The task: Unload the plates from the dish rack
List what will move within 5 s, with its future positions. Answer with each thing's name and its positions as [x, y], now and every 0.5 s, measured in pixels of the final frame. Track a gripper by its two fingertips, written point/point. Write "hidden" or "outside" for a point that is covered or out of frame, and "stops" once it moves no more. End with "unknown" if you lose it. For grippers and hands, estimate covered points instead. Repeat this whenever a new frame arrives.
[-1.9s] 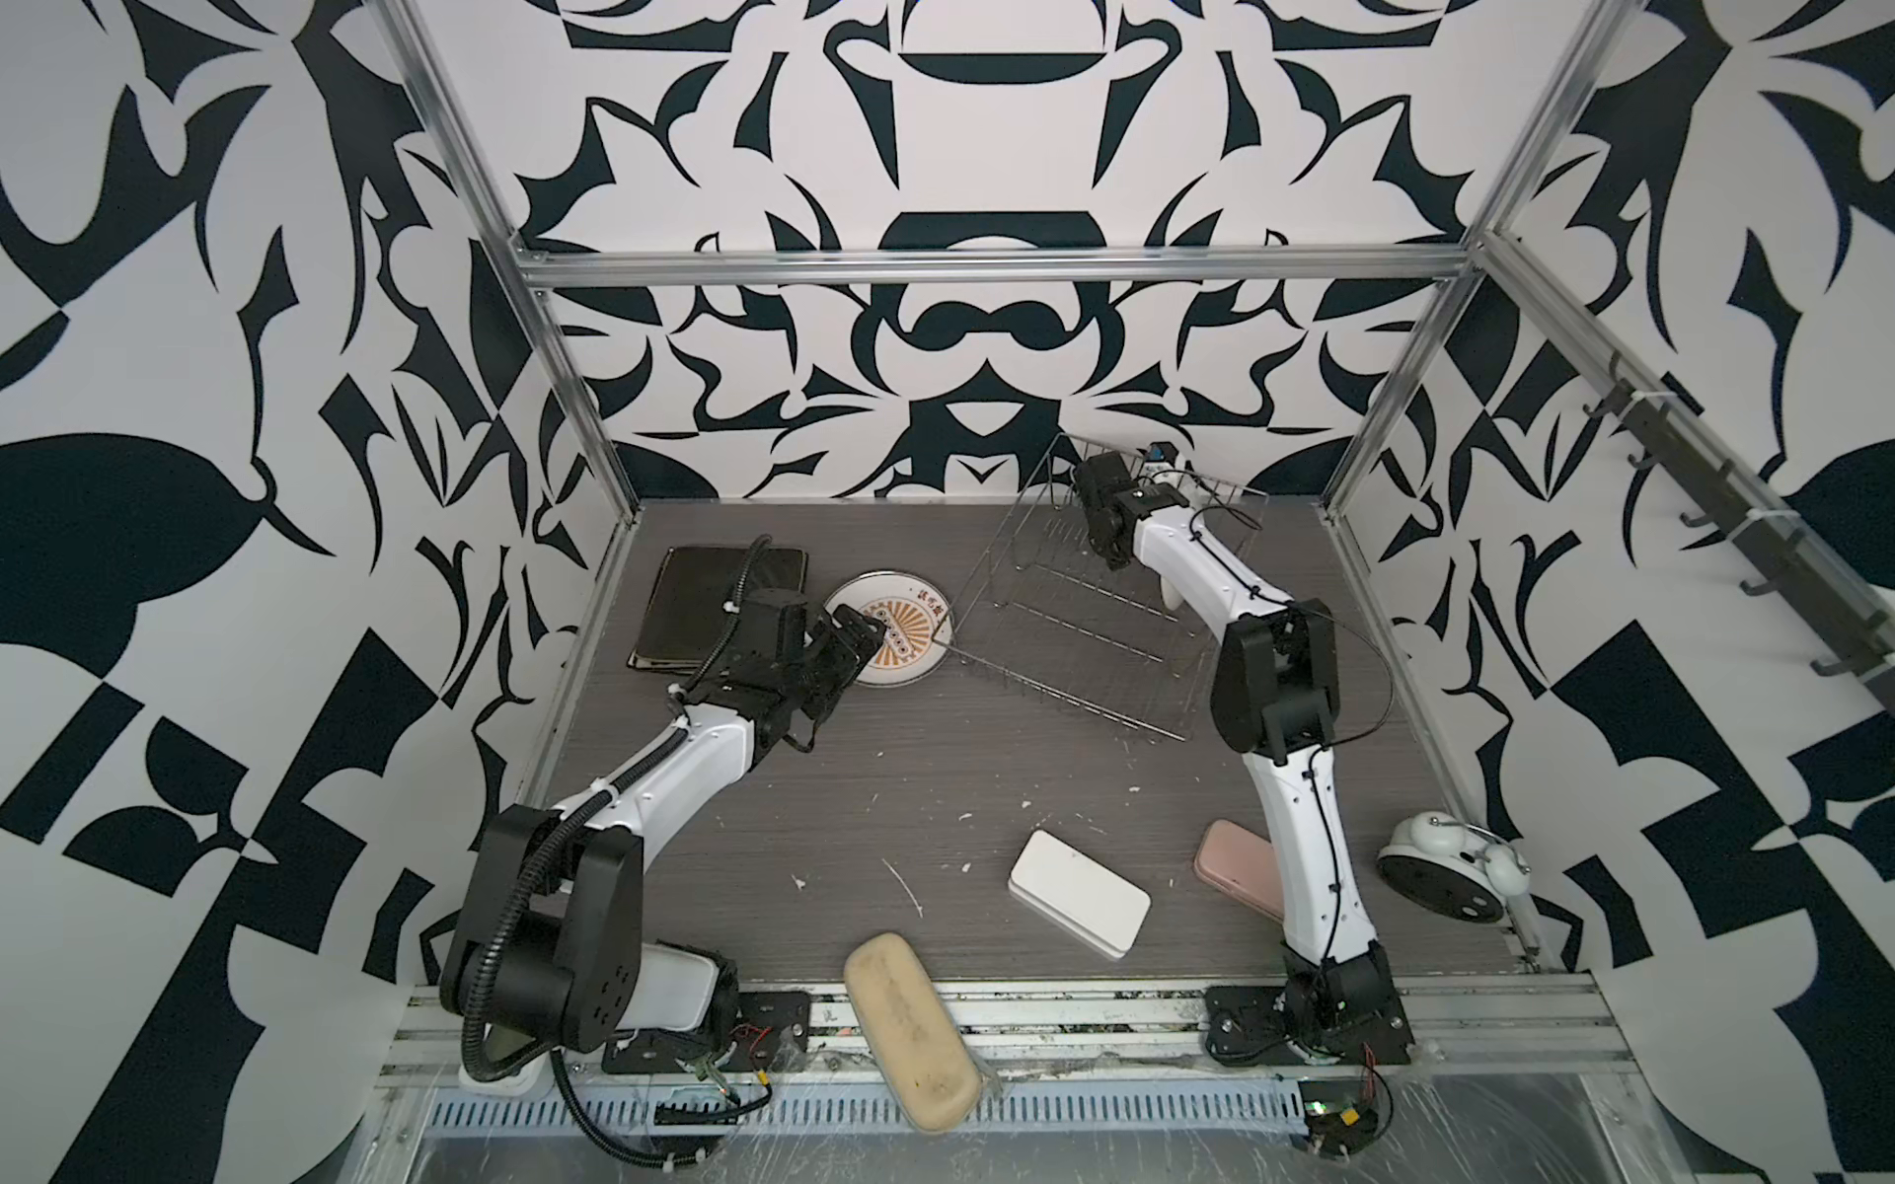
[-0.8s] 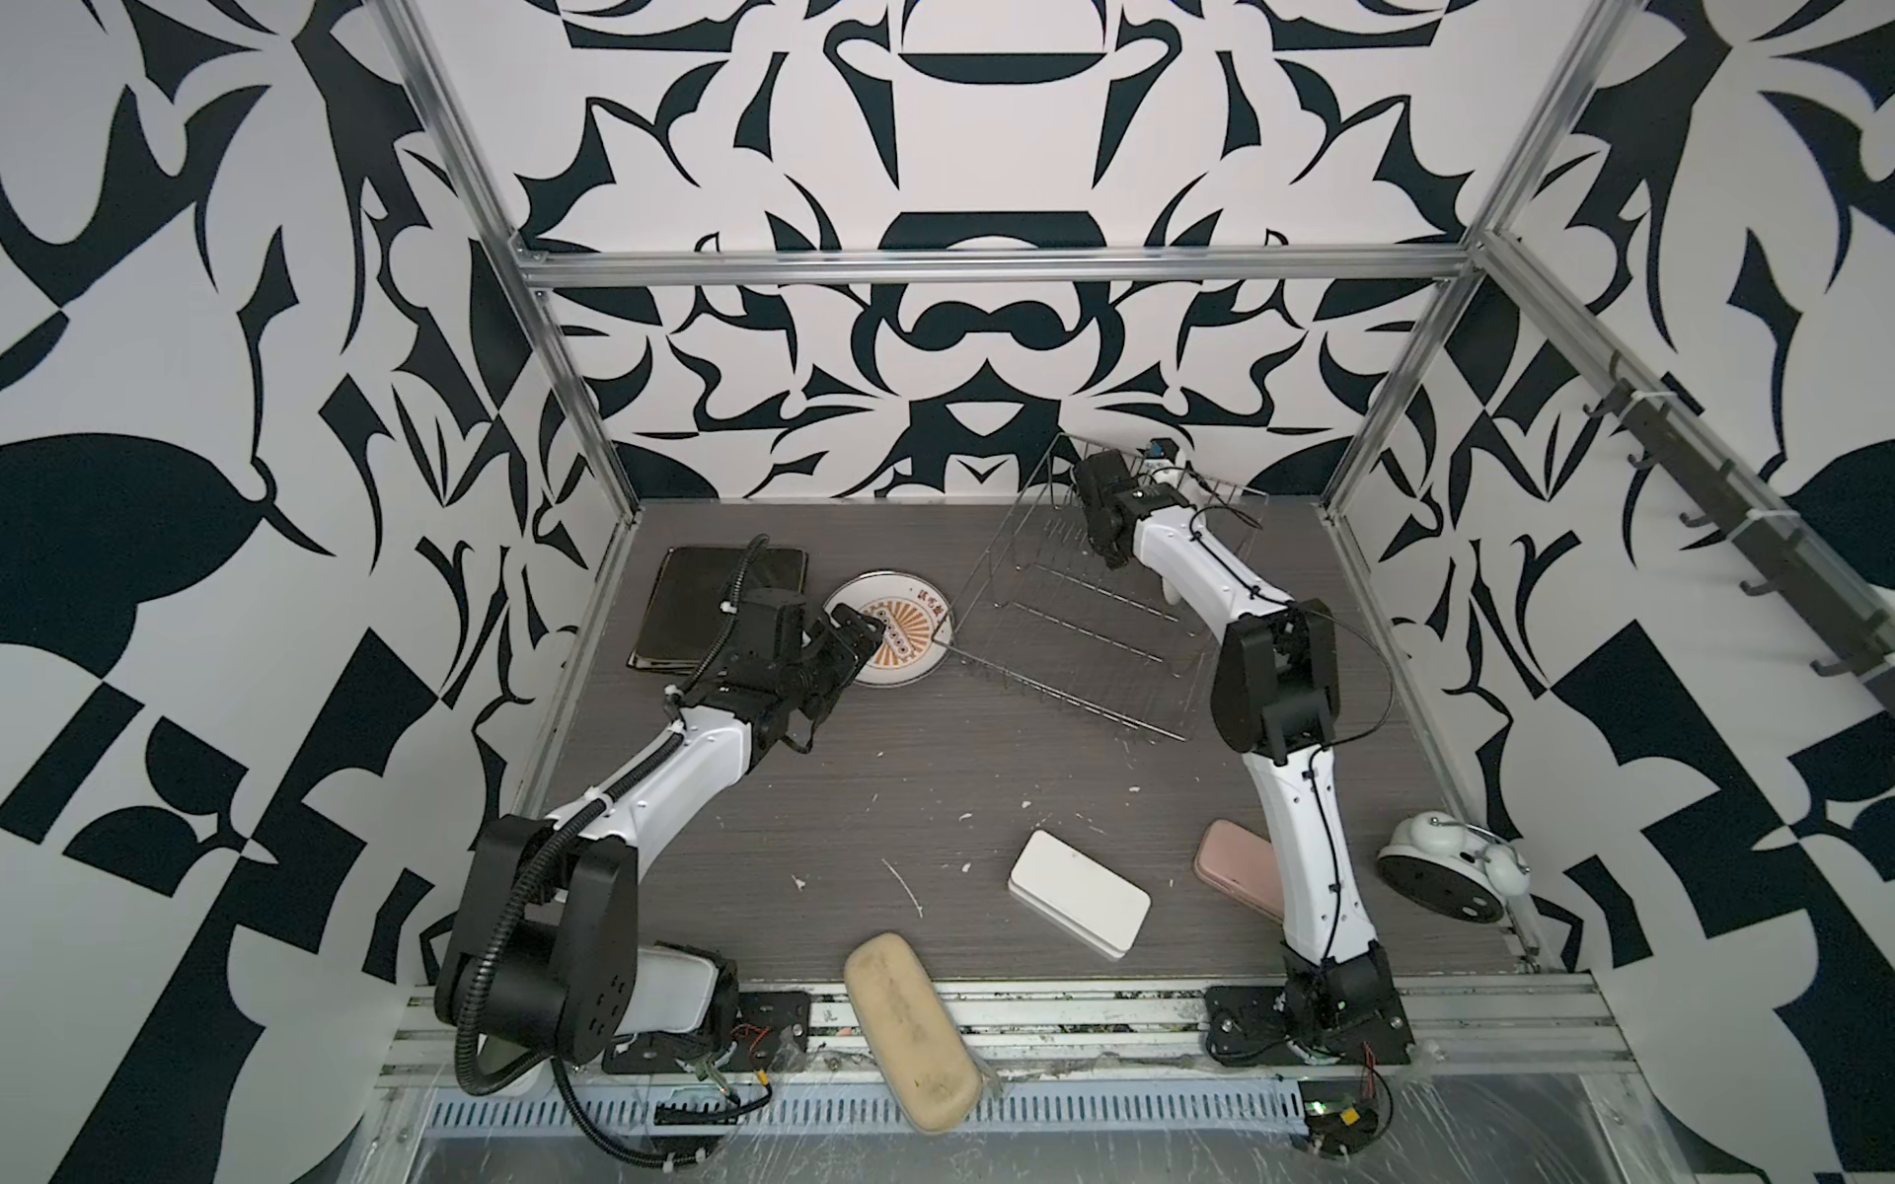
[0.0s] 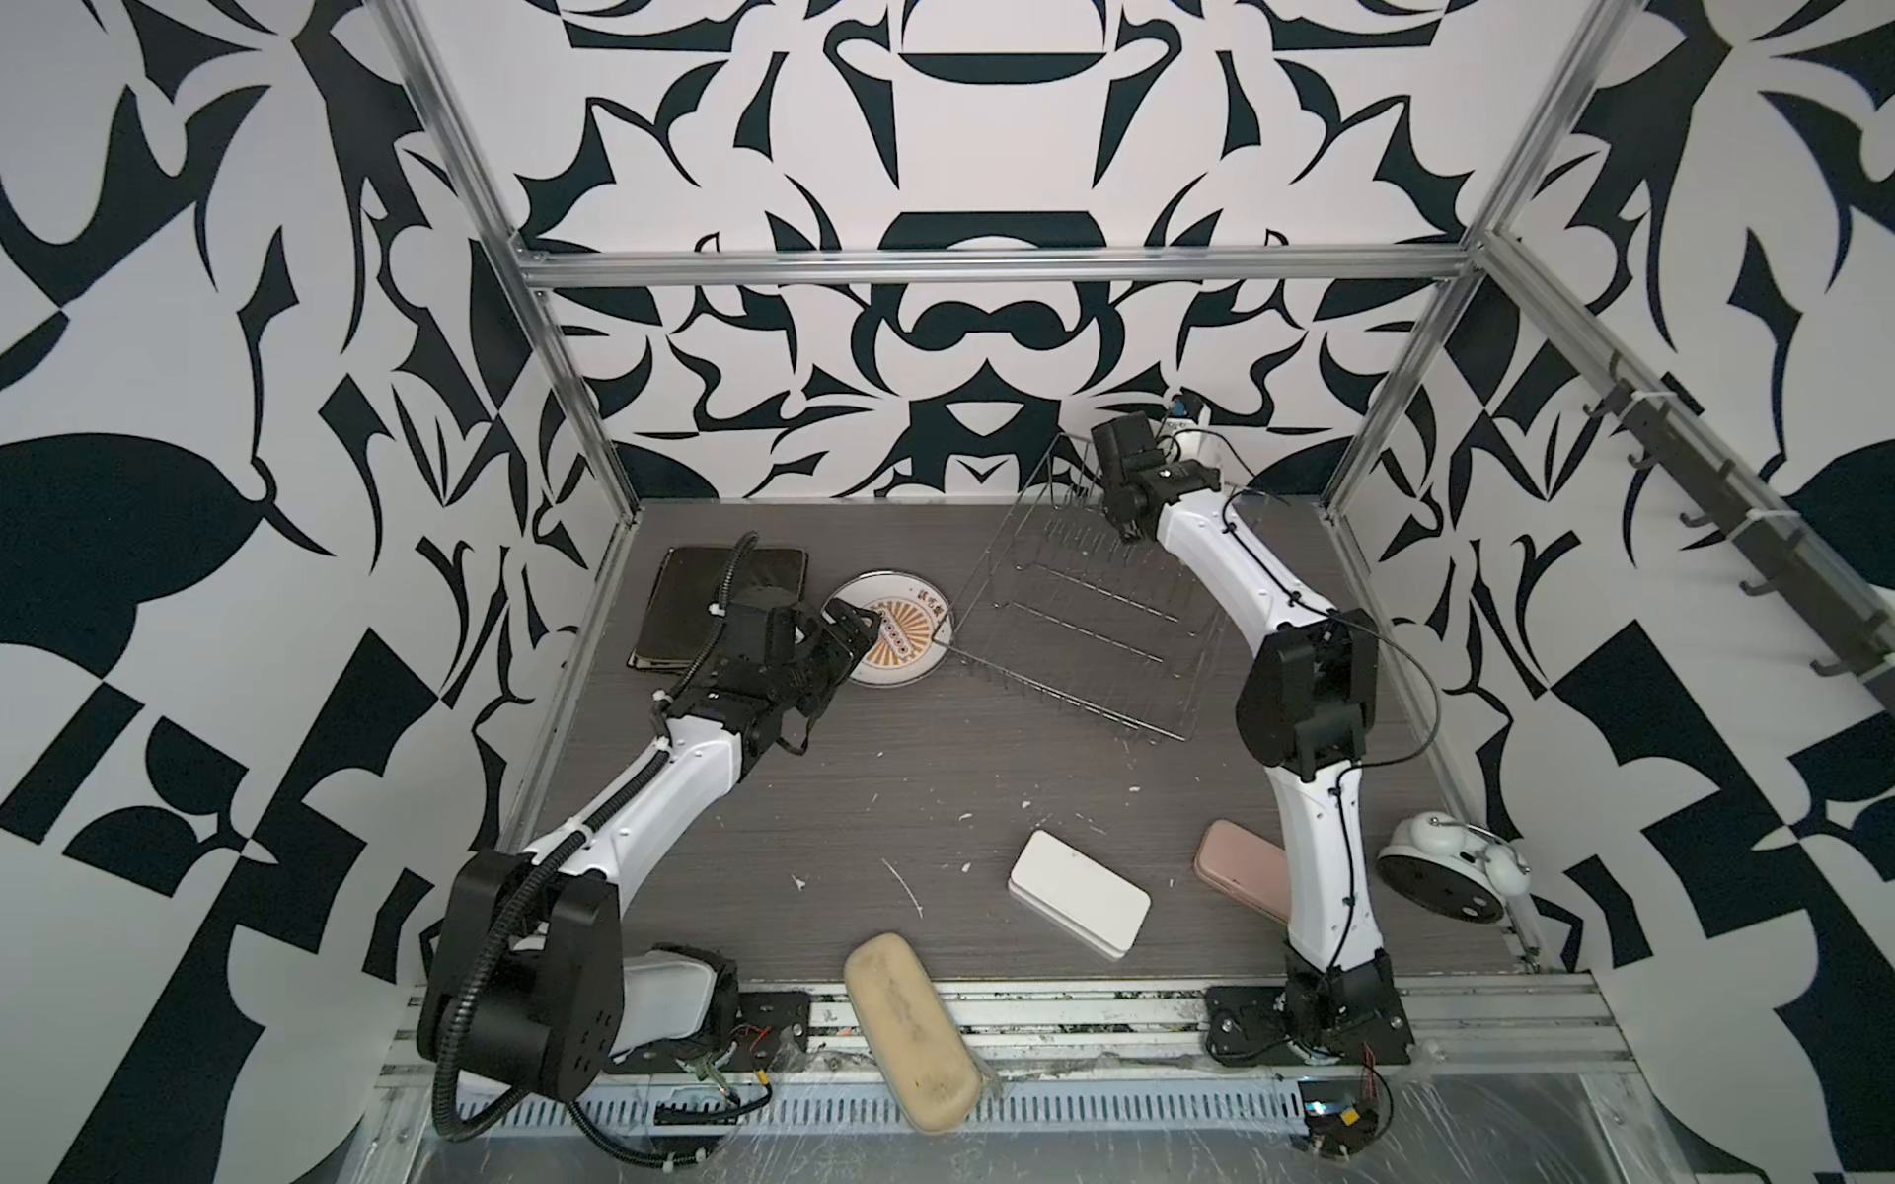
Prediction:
white plate with dark green rim: hidden hidden [1170, 524] [1117, 548] [1071, 580] [1067, 591] [1055, 600] [1045, 598] [1045, 601] [1007, 586] [931, 586]
robot's left gripper: [843, 669]/[880, 619] [835, 669]/[873, 619] [850, 665]/[886, 614] [923, 611]/[955, 564] [954, 623]/[983, 574] [978, 616]/[1004, 572] [989, 600]/[1001, 578] [991, 595]/[997, 583] [990, 593]/[992, 589] [951, 584]/[953, 580] [854, 571]/[856, 567]
robot's right gripper: [1206, 483]/[1212, 484] [1217, 476]/[1225, 477] [1205, 498]/[1213, 499] [1144, 554]/[1149, 557] [1107, 583]/[1109, 588] [1103, 590]/[1105, 595] [1086, 605]/[1089, 610] [1077, 602]/[1079, 607] [1076, 600]/[1079, 609] [1079, 584]/[1089, 617] [1083, 580]/[1095, 617]

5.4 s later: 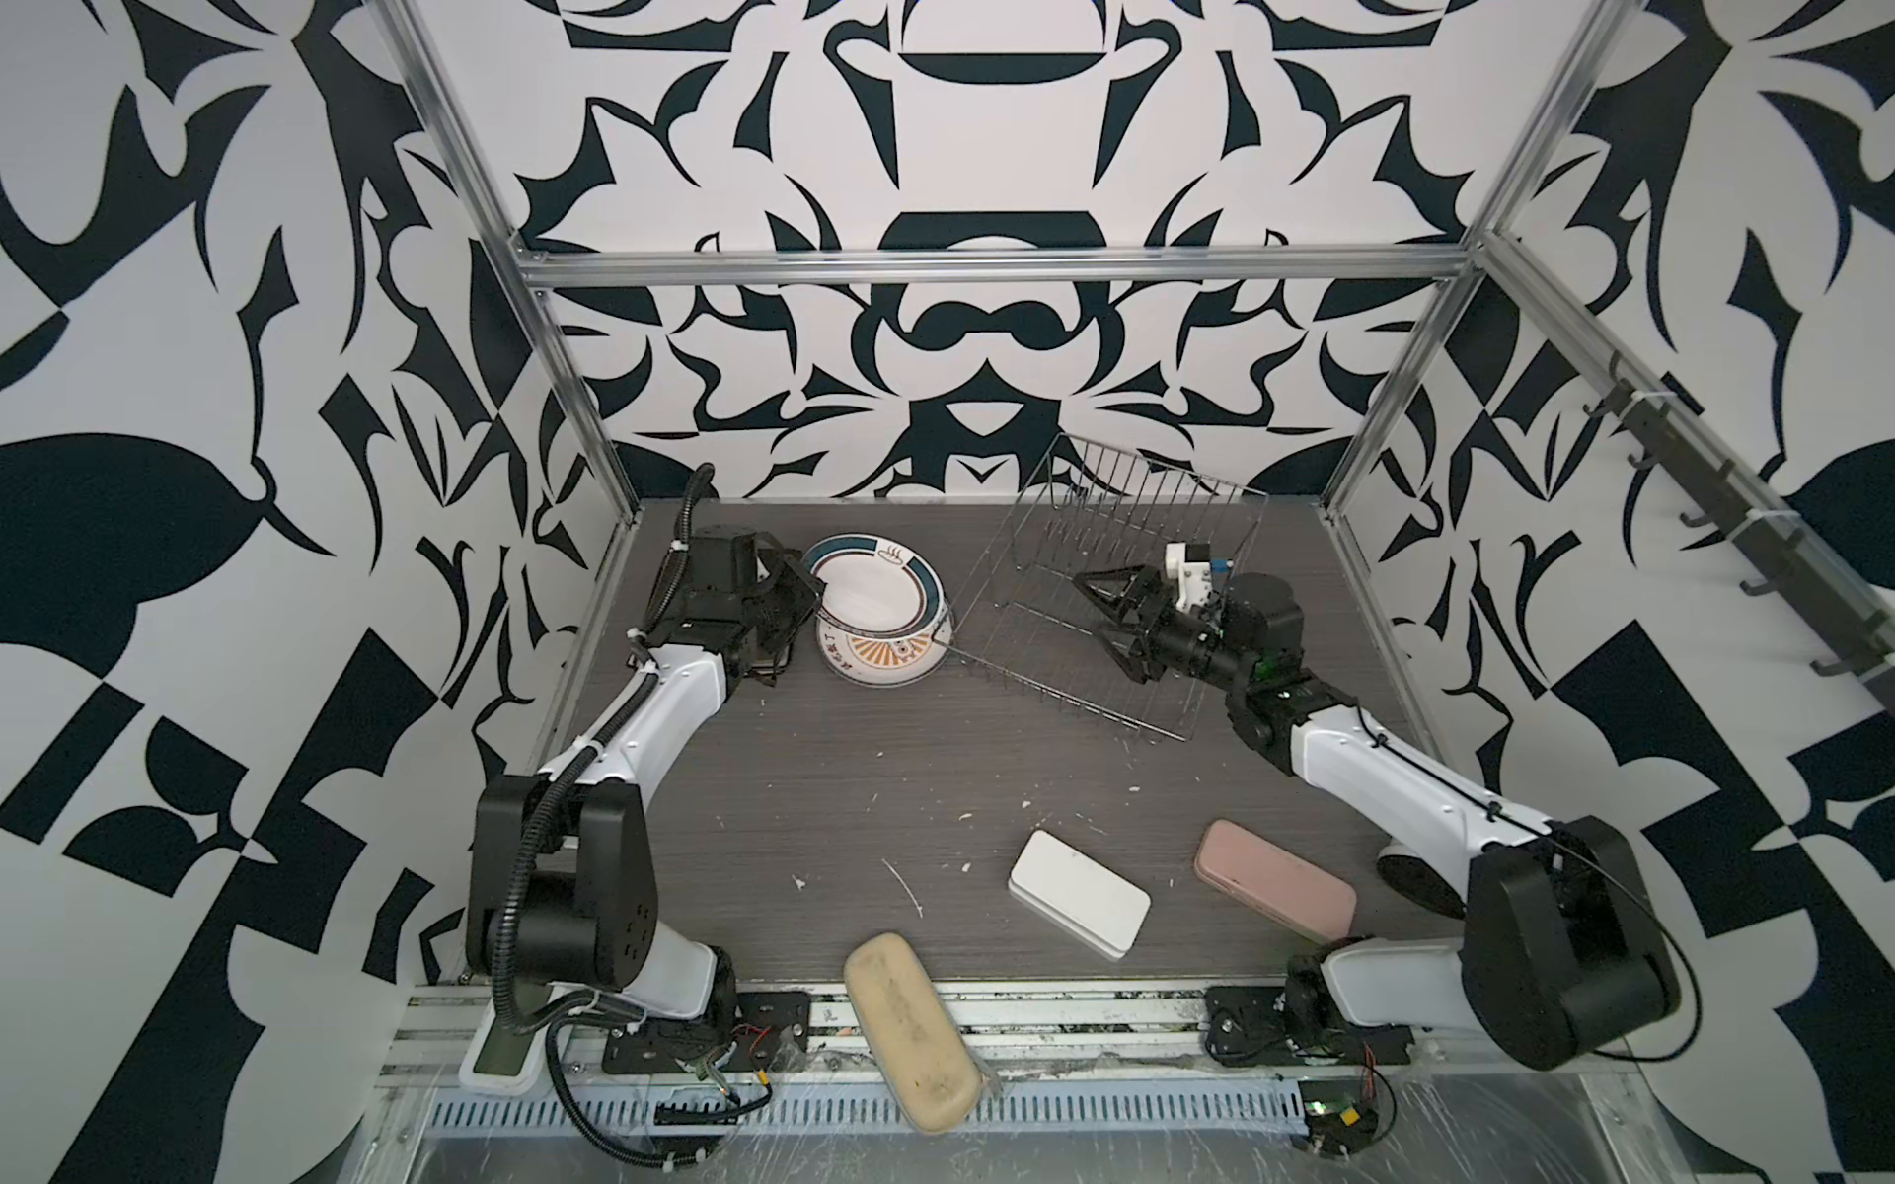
white plate with dark green rim: [871, 586] [850, 599] [859, 610] [867, 615] [874, 618] [881, 621] stops
robot's left gripper: [818, 588]/[821, 584] [801, 599]/[805, 595] [810, 611]/[813, 608] [824, 615]/[828, 611] [831, 620]/[834, 616] [836, 623]/[840, 618] [835, 629]/[846, 616] [824, 626]/[847, 603] [830, 628]/[860, 604] [823, 633]/[861, 607] [806, 625]/[858, 594]

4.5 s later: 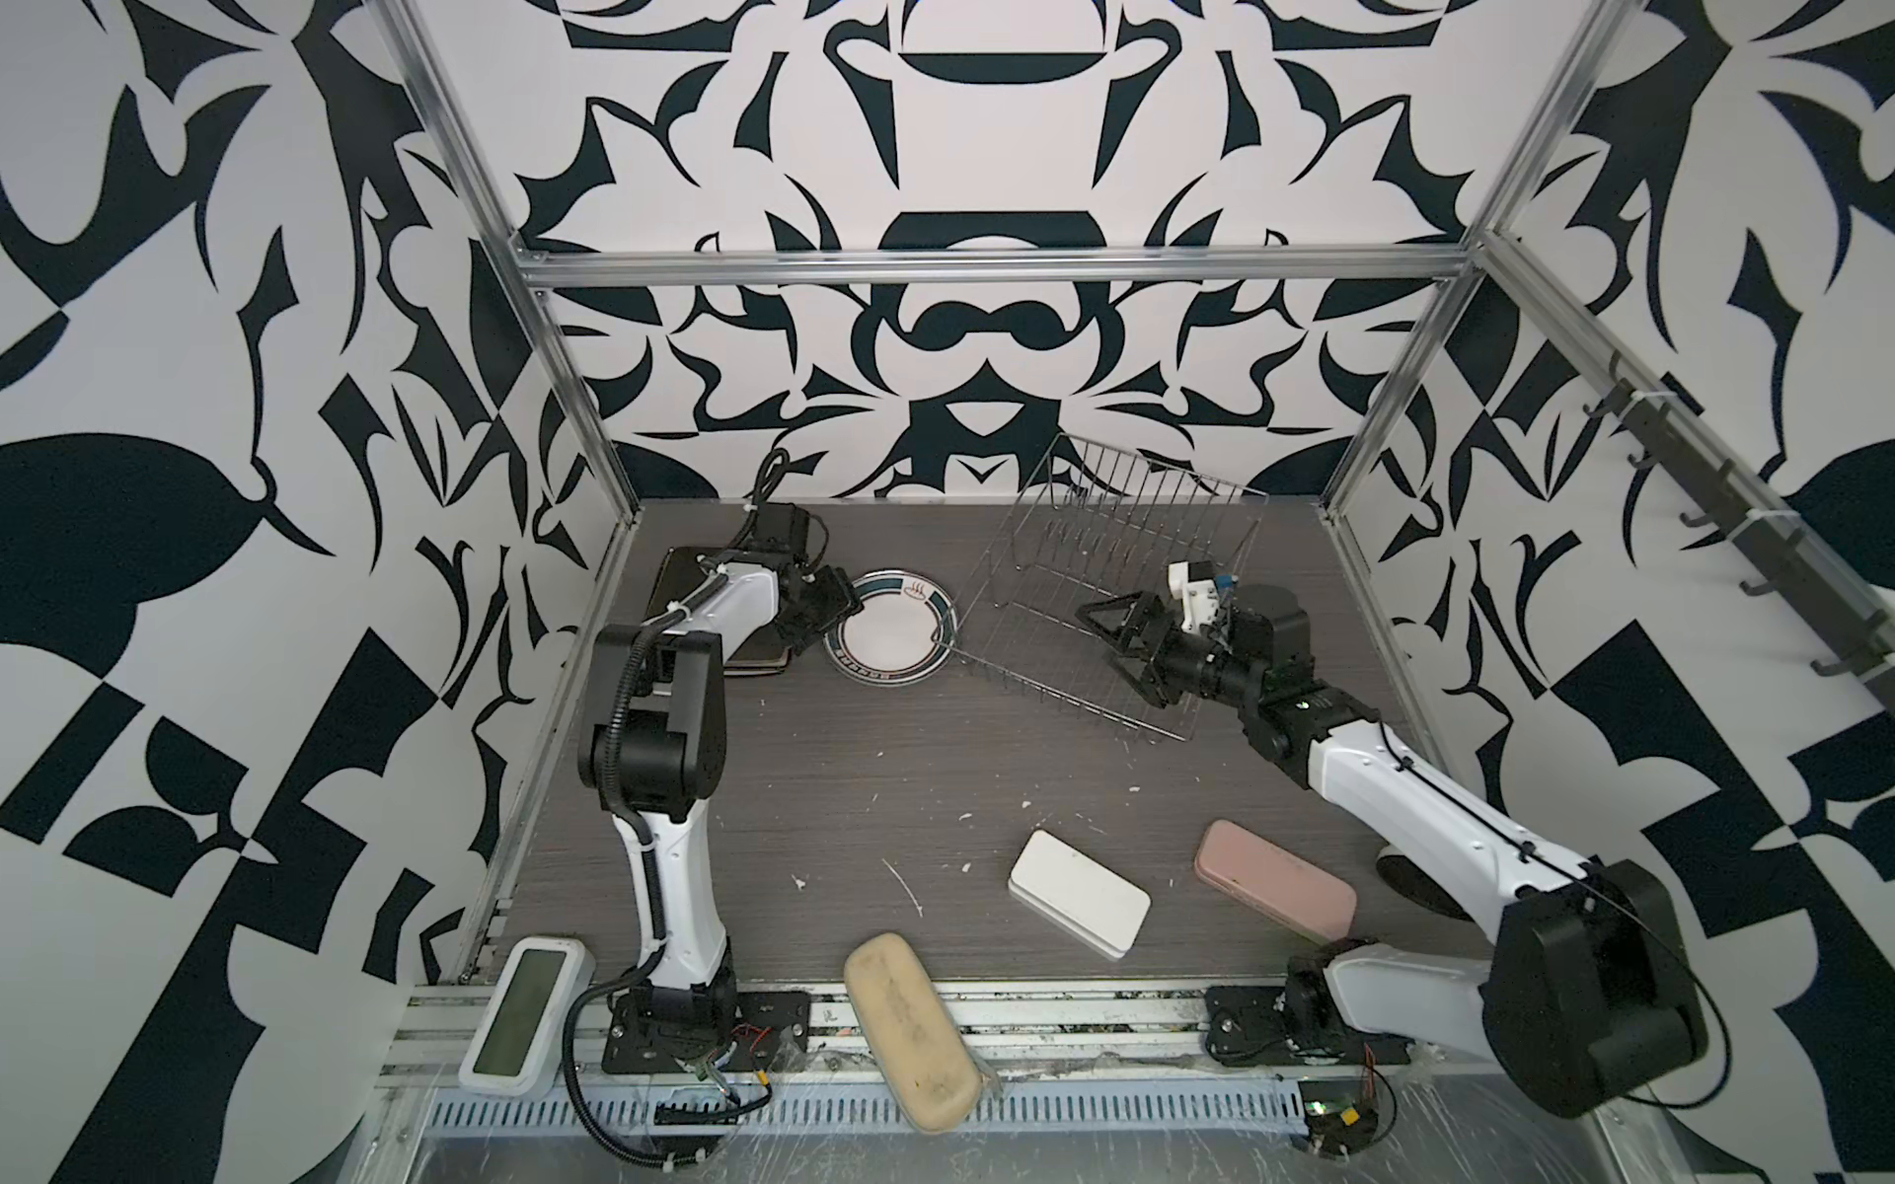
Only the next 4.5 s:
robot's left gripper: [823, 633]/[861, 607] [806, 625]/[858, 594] [780, 621]/[845, 594] [745, 617]/[818, 607] [715, 623]/[795, 618] [702, 660]/[783, 654] [707, 669]/[787, 667] [718, 695]/[794, 693] [717, 678]/[793, 676] [719, 667]/[794, 665]
robot's right gripper: [1080, 612]/[1105, 653] [1079, 614]/[1105, 655] [1093, 642]/[1138, 665] [1156, 659]/[1228, 659] [1235, 650]/[1319, 662] [1242, 683]/[1322, 696] [1242, 677]/[1322, 687] [1241, 676]/[1320, 684] [1220, 677]/[1297, 684] [1197, 684]/[1269, 686]

